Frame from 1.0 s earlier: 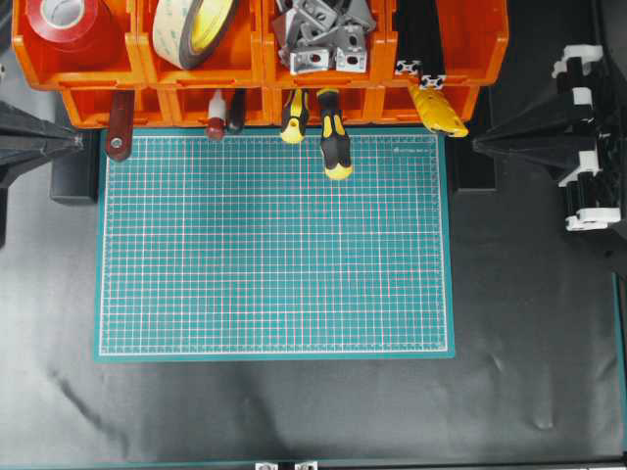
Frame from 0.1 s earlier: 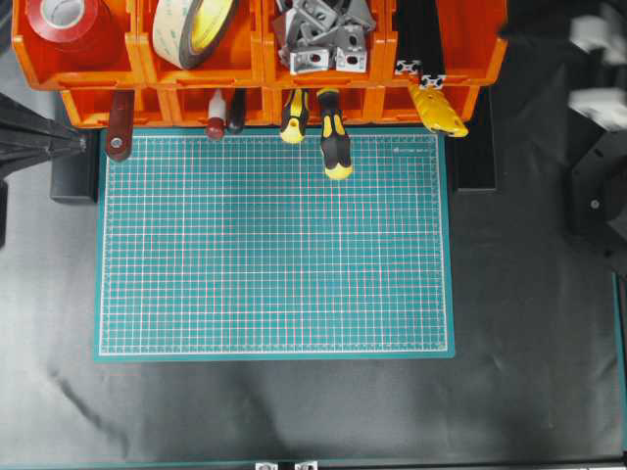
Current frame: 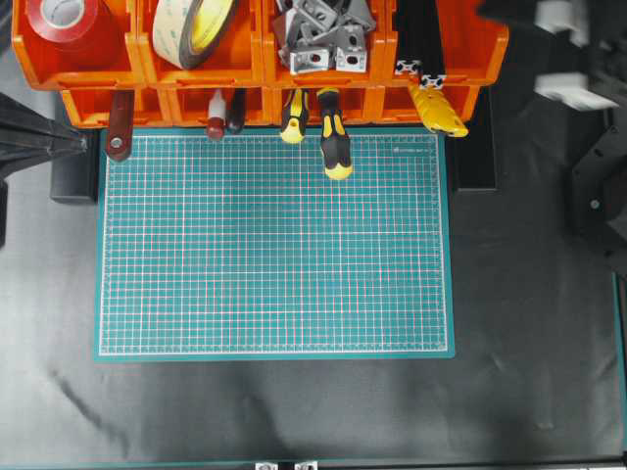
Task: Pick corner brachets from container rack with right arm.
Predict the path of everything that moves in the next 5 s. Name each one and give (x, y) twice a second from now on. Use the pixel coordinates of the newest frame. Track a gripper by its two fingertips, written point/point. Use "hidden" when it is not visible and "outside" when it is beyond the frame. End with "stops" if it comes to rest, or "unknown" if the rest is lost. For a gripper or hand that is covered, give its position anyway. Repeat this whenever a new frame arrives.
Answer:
metal corner bracket: hidden hidden hidden hidden hidden hidden hidden hidden (409, 136) (360, 247) (306, 256)
metal corner bracket: hidden hidden hidden hidden hidden hidden hidden hidden (409, 164) (360, 268) (301, 280)
robot's left gripper: (90, 133)/(89, 141) (90, 133)/(89, 141) (87, 132)/(86, 140) (90, 138)/(89, 146) (90, 137)/(90, 145) (85, 133)/(84, 141) (77, 133)/(76, 142) (71, 131)/(70, 139) (63, 136)/(62, 145) (21, 118)/(19, 127) (24, 125)/(22, 134)
robot's right gripper: (475, 13)/outside (378, 7)/outside (334, 32)/outside (312, 12)/outside (308, 4)/outside outside outside outside (410, 132)/(409, 86) (377, 285)/(367, 249) (297, 296)/(289, 267)

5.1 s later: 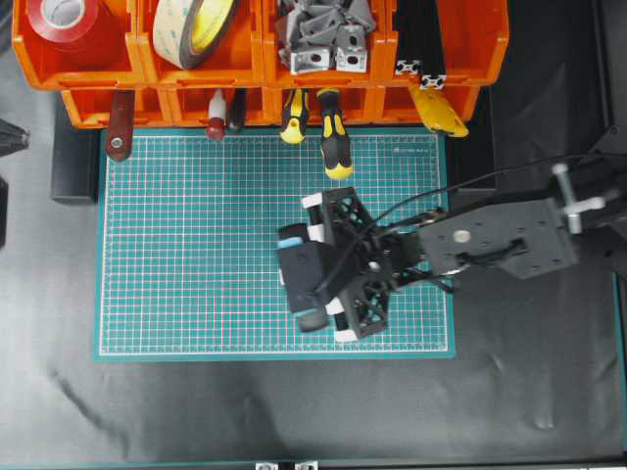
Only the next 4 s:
metal corner bracket: (297, 253) hidden hidden hidden (296, 231) stops
robot's left gripper: (24, 126)/(22, 135) (32, 129)/(30, 138) (33, 130)/(32, 139) (39, 135)/(38, 144) (29, 141)/(28, 149) (30, 150)/(28, 159) (31, 152)/(29, 160) stops
robot's right gripper: (293, 290)/(286, 262) (290, 282)/(284, 253) (293, 300)/(280, 235) (323, 314)/(309, 243) (458, 273)/(440, 191) (541, 232)/(522, 152) (538, 226)/(522, 147) (546, 223)/(530, 145) (541, 220)/(527, 144)

